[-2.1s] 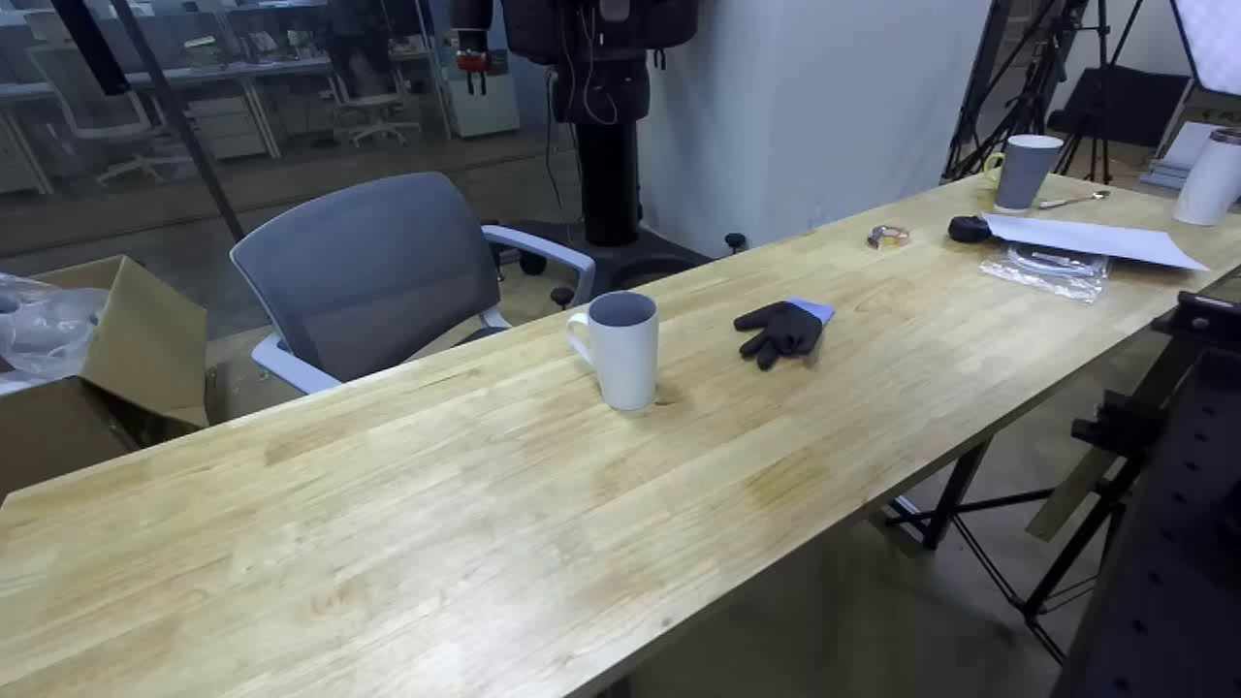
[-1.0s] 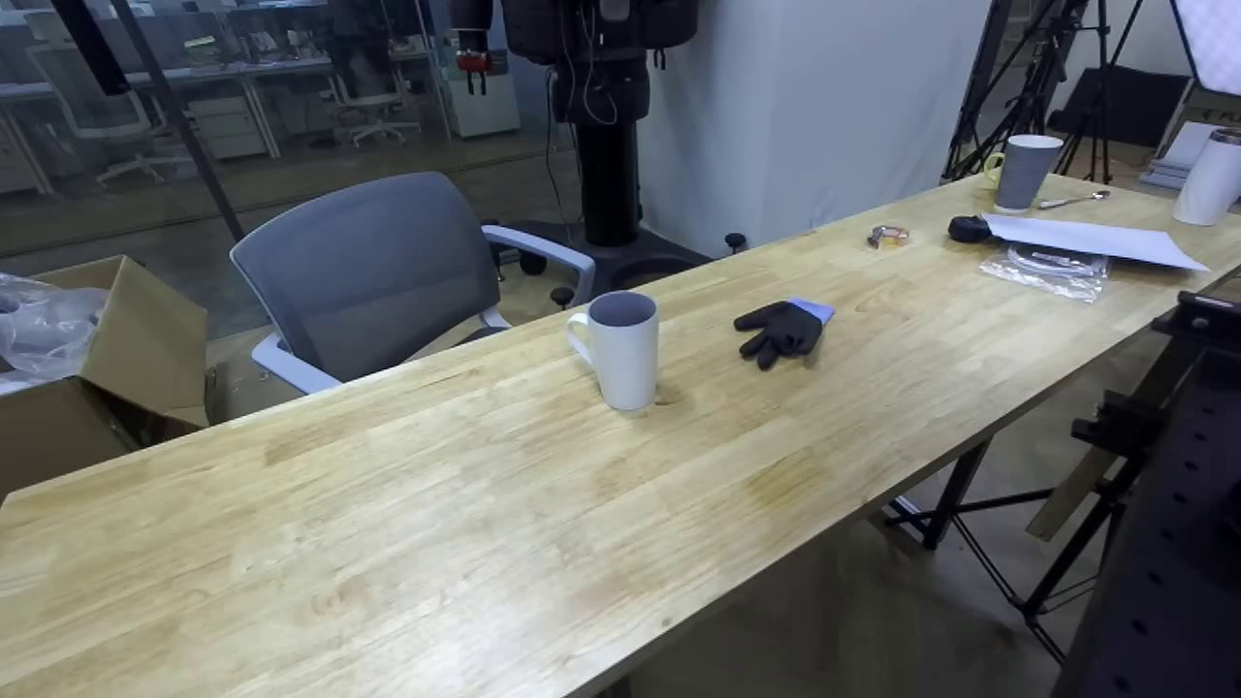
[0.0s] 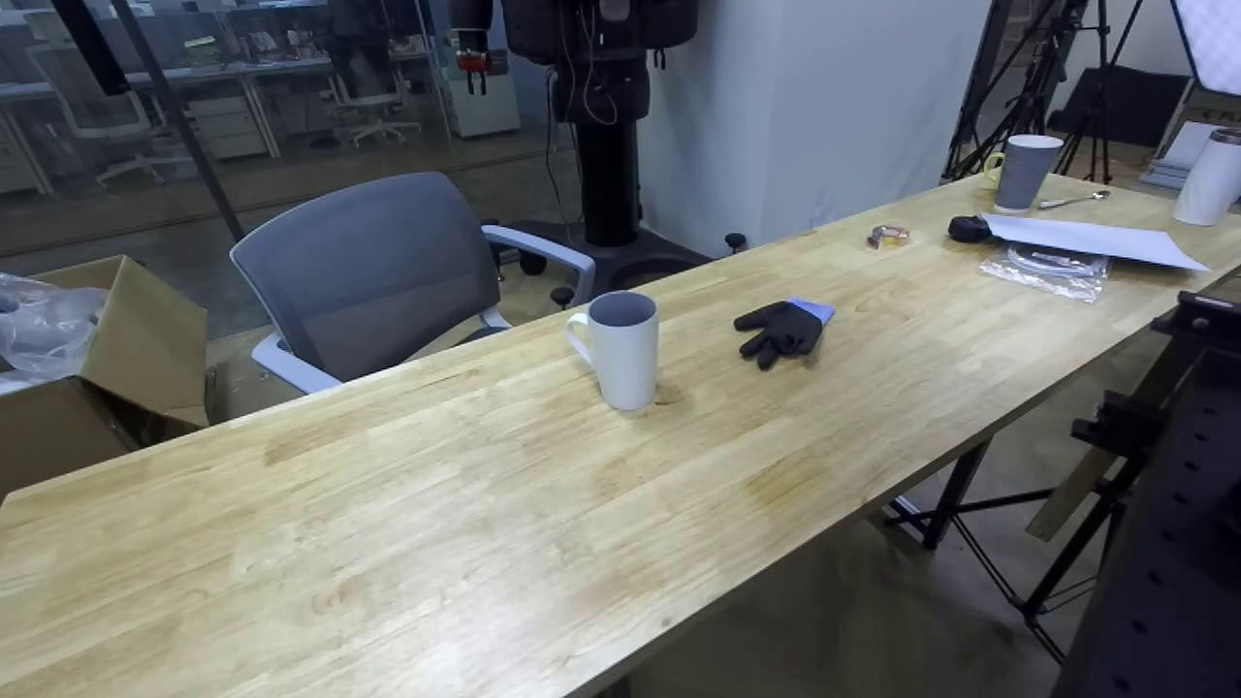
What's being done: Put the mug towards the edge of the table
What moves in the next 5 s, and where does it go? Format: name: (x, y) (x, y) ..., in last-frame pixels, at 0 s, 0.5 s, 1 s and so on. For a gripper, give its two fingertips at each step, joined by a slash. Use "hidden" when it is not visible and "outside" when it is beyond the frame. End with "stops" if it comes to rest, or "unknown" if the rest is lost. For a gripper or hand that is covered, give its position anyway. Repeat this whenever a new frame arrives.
gripper: outside outside outside outside outside outside (729, 70)/(638, 77) (671, 120)/(586, 131) (657, 138)/(575, 151) (703, 158)/(624, 172) (722, 173)/(642, 188)

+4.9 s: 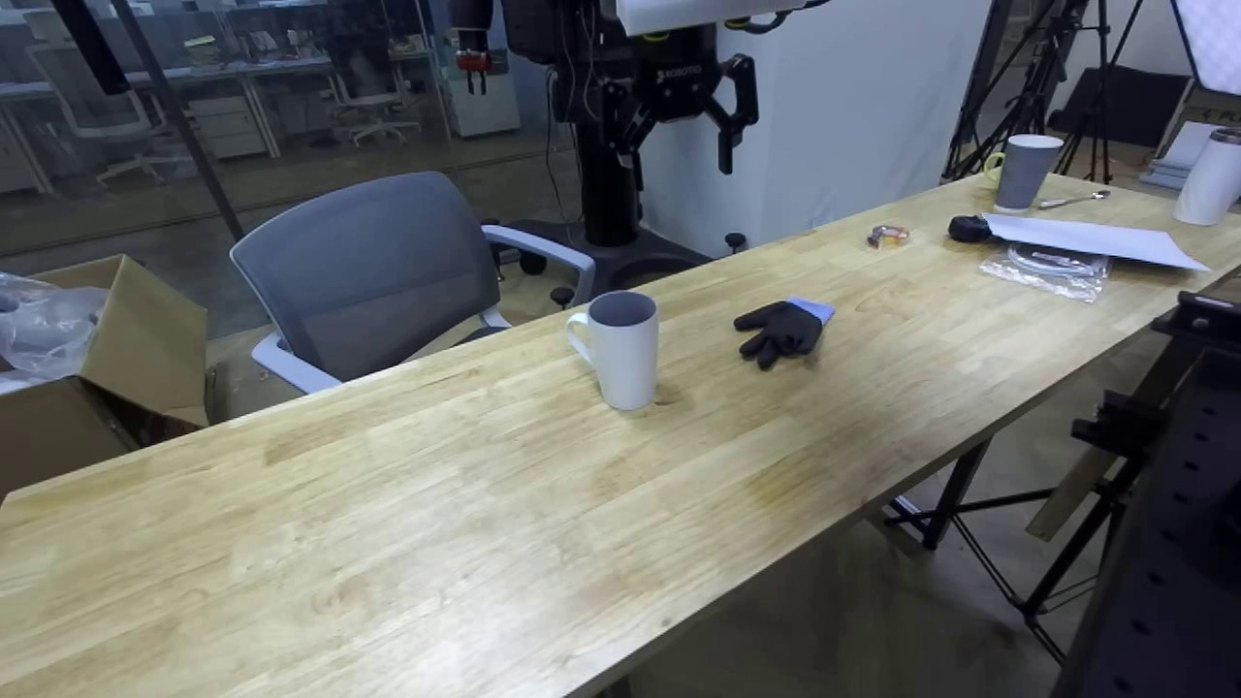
gripper: (722, 172)/(642, 188) (722, 173)/(642, 188) (730, 197)/(652, 215) (735, 230)/(659, 248) (720, 256)/(647, 270) (707, 270)/(636, 285) (702, 284)/(633, 299) (697, 300)/(629, 317) (695, 309)/(628, 327) (694, 323)/(629, 341) (680, 339)/(649, 348)

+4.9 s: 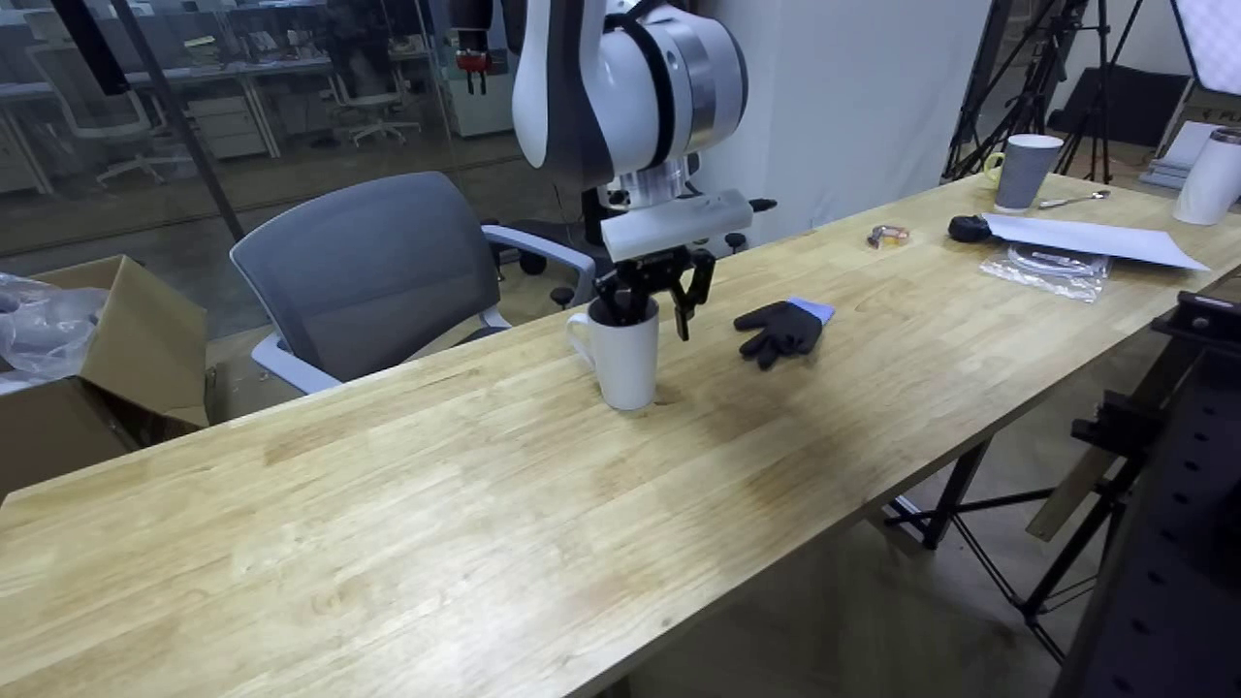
white mug: (619, 349) (627, 350) (636, 347) (630, 336) (627, 316) (621, 318) (621, 333) (646, 346) (668, 364) (677, 378) (681, 386)
gripper: (683, 337)/(646, 348) (667, 341)/(659, 343) (677, 332)/(669, 334) (667, 320)/(659, 322) (668, 298)/(660, 300) (658, 293)/(650, 296) (660, 313)/(652, 315) (687, 325)/(678, 328) (712, 342)/(703, 344) (723, 356)/(714, 359) (726, 369)/(716, 371)

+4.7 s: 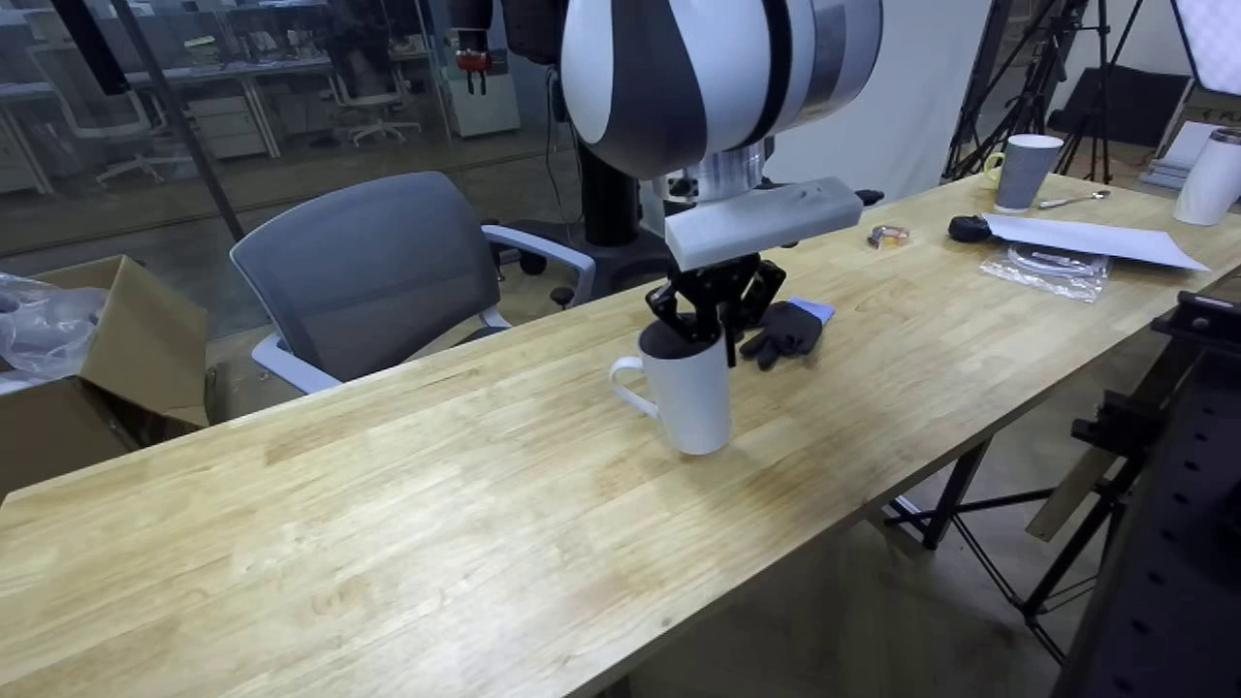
white mug: (681, 384) (682, 389) (689, 401) (699, 413) (701, 414) (705, 414) stops
gripper: (725, 363)/(716, 365) (725, 371)/(716, 373) (736, 384)/(727, 386) (748, 401)/(739, 402) (748, 400)/(739, 402) (748, 400)/(739, 401) (770, 392)/(721, 397) (789, 362)/(708, 380) (783, 341)/(703, 364) (764, 298)/(683, 321) (755, 258)/(674, 282)

